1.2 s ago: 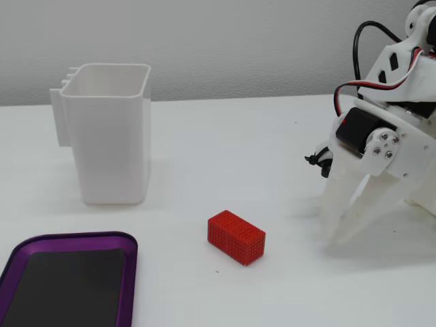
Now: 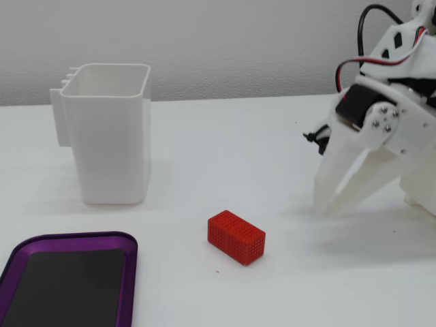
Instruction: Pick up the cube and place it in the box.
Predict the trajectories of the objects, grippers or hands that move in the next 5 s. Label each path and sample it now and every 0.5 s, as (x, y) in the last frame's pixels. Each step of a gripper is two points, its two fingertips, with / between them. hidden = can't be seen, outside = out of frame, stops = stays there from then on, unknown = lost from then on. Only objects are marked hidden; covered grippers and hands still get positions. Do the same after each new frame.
red block: (236, 237) (236, 237) (236, 237) (236, 237) (237, 237) (238, 237) (242, 237) (219, 206) (144, 146) (74, 146) (61, 180)
white robot gripper: (318, 213)/(327, 217) (281, 215)/(306, 205) (243, 219)/(281, 199) (210, 232)/(250, 211) (202, 246)/(243, 220) (214, 249)/(253, 223) (229, 257)/(264, 235) (217, 232)/(246, 225) (125, 159)/(159, 177) (40, 147)/(78, 181) (28, 185)/(66, 214)

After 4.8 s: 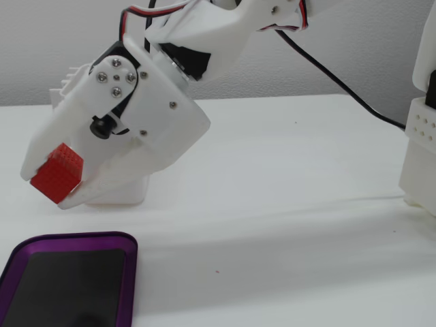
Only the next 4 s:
red block: (57, 173) (67, 189) (78, 206) (69, 230) (55, 256) (42, 282) (39, 287) stops
white robot gripper: (24, 177)/(61, 207) (34, 196)/(74, 224) (44, 215)/(86, 240) (115, 195)/(153, 221) (200, 165)/(233, 193) (285, 135)/(313, 165) (304, 152)/(325, 175) (306, 180)/(321, 193) (308, 202)/(317, 208)

